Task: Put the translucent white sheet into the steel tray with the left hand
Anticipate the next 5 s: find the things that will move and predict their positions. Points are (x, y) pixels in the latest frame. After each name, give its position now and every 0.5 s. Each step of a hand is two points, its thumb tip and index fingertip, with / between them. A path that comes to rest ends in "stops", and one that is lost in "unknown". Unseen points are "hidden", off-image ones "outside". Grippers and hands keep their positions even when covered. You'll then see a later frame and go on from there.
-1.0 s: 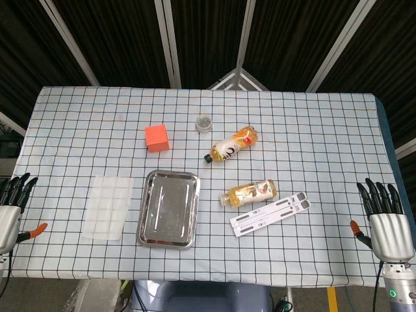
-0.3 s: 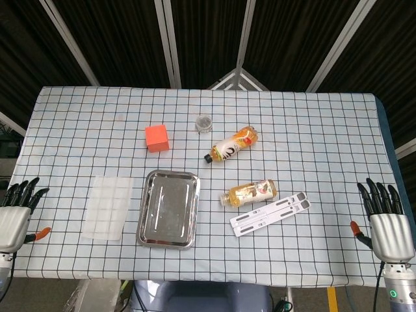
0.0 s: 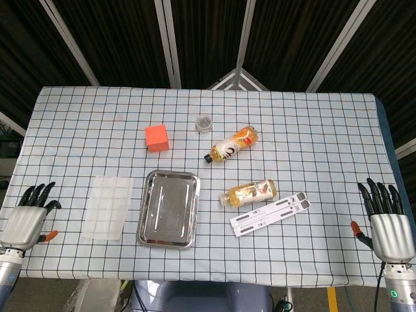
translucent white sheet: (108, 207) (108, 207) (108, 207) (108, 207) (107, 207) (110, 204) (113, 201) (119, 188) (136, 182) (164, 200) (164, 203)
left robot hand: (57, 232)/(60, 207) (69, 240)/(75, 218) (78, 237)/(84, 217) (85, 238)/(91, 220) (85, 240)/(91, 222) (89, 234)/(92, 226) (90, 230)/(91, 226) (95, 199)/(94, 196) (119, 175)/(119, 173) (147, 195)/(149, 192) (144, 222)/(145, 219)

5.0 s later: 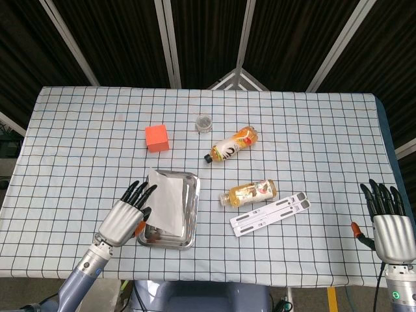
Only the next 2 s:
left robot hand: (144, 222)/(145, 219) (138, 227)/(140, 224) (135, 237)/(153, 200) (111, 229)/(124, 189) (86, 220)/(90, 176)

